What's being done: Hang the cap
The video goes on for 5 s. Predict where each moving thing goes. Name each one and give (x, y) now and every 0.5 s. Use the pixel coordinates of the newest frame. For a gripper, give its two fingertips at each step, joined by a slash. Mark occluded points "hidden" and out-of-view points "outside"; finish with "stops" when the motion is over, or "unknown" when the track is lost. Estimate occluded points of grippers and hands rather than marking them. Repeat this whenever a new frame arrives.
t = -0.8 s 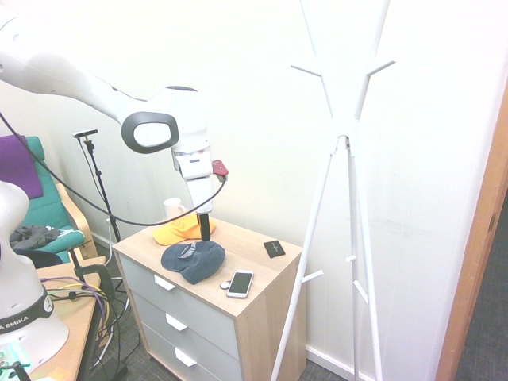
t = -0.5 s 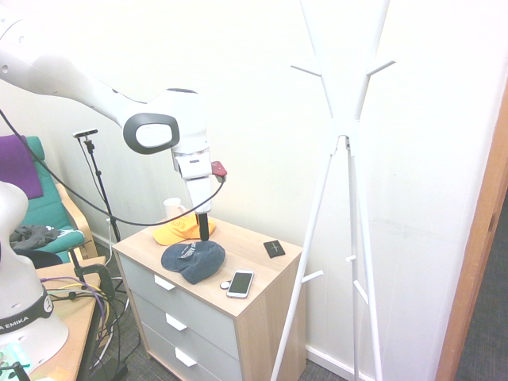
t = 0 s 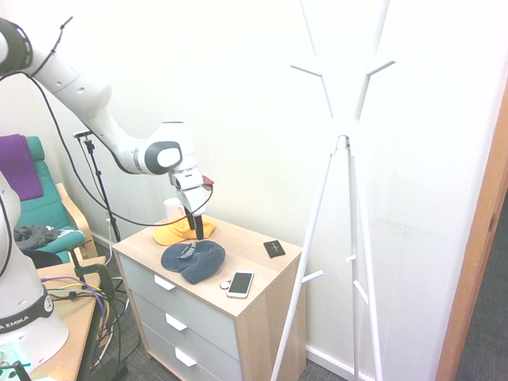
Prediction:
dark blue baseball cap: (194, 261) (194, 261) (194, 261) (194, 261) (194, 261) (225, 238) (257, 201) (287, 102) (308, 82) (313, 103) (312, 111)
gripper: (200, 234)/(193, 225) (218, 252)/(207, 245) (220, 253)/(209, 246) (217, 251)/(210, 246) (213, 249)/(211, 248) (214, 232)/(213, 232) (248, 181)/(247, 181) (272, 71)/(272, 73) (291, 15)/(291, 16) (312, 71)/(312, 72) (316, 66)/(314, 73)

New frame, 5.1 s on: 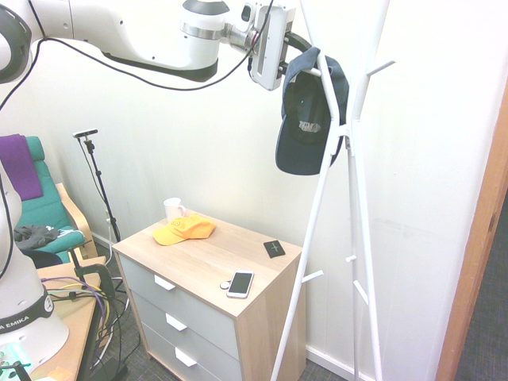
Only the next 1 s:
gripper: (316, 65)/(314, 72) (315, 59)/(309, 80) (284, 67)/(267, 81)

